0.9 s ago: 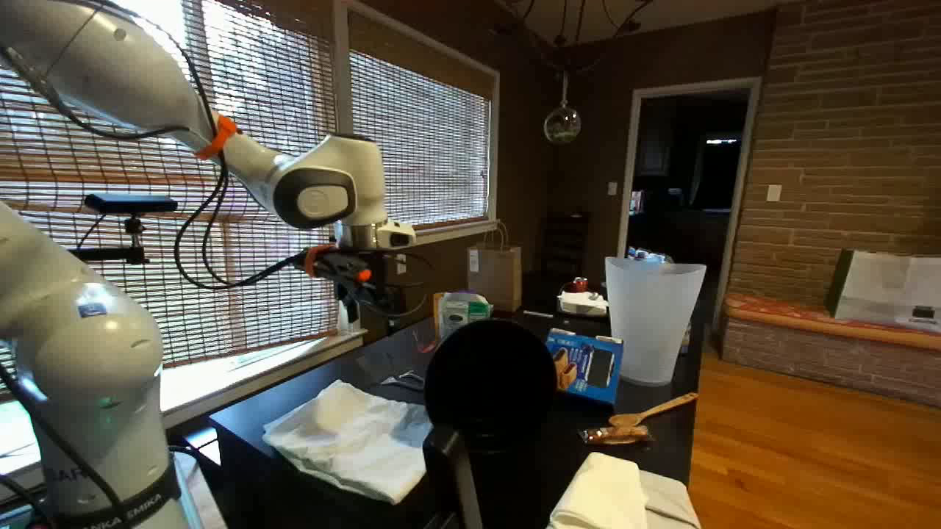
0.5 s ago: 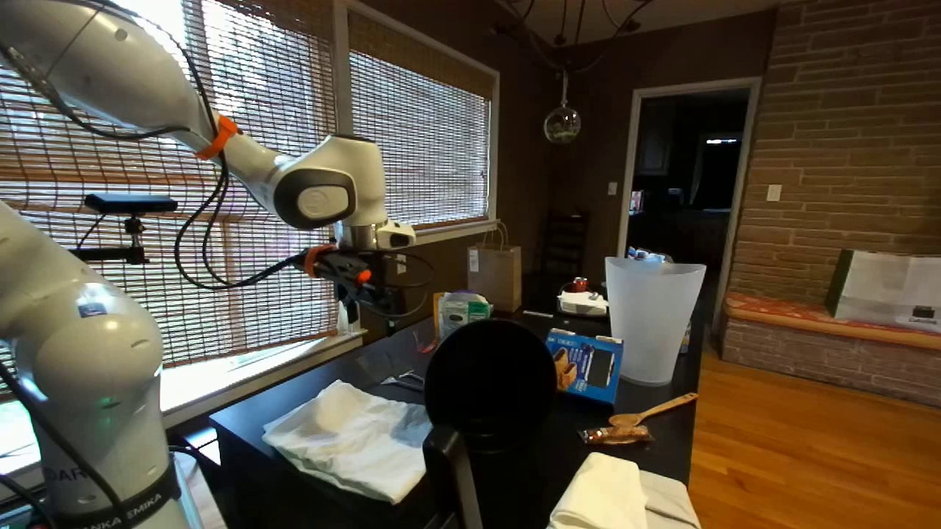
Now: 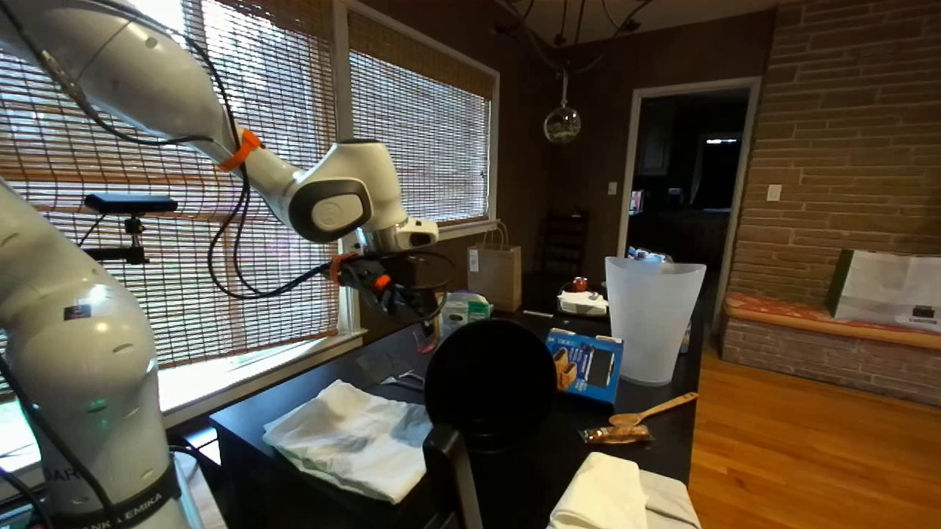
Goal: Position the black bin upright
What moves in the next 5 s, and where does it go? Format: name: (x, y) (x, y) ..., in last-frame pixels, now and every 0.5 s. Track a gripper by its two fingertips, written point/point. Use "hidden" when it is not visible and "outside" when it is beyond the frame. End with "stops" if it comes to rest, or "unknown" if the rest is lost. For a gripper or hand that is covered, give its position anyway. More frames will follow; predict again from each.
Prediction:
black plastic bin: (490, 381) (490, 381) (500, 378) (498, 378) (498, 378) (499, 373) (507, 364) (520, 360) (532, 356) stops
gripper: (428, 334)/(398, 322) (468, 356)/(445, 339) (476, 350)/(459, 329) (478, 349)/(464, 324) (482, 341)/(474, 324) (484, 319)/(482, 314) (486, 312)/(484, 309) (494, 307)/(490, 305) (498, 310)/(493, 309) (493, 314)/(488, 314) (487, 315)/(481, 317)

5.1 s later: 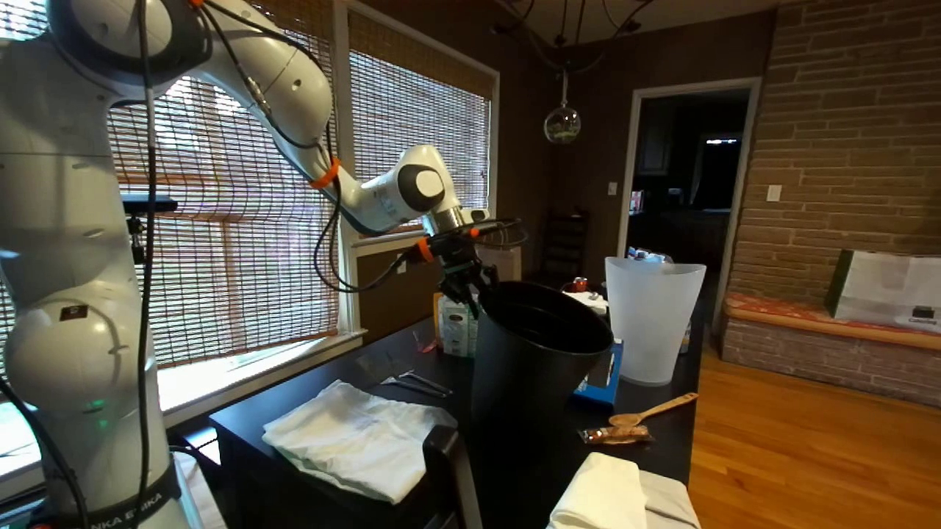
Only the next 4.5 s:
gripper: (486, 315)/(480, 317) (486, 313)/(480, 316) (491, 313)/(485, 316) (490, 318)/(484, 321) (484, 321)/(479, 325) (484, 322)/(474, 329) (492, 311)/(465, 329) (499, 287)/(468, 309) (500, 255)/(468, 275) (514, 206)/(483, 224)

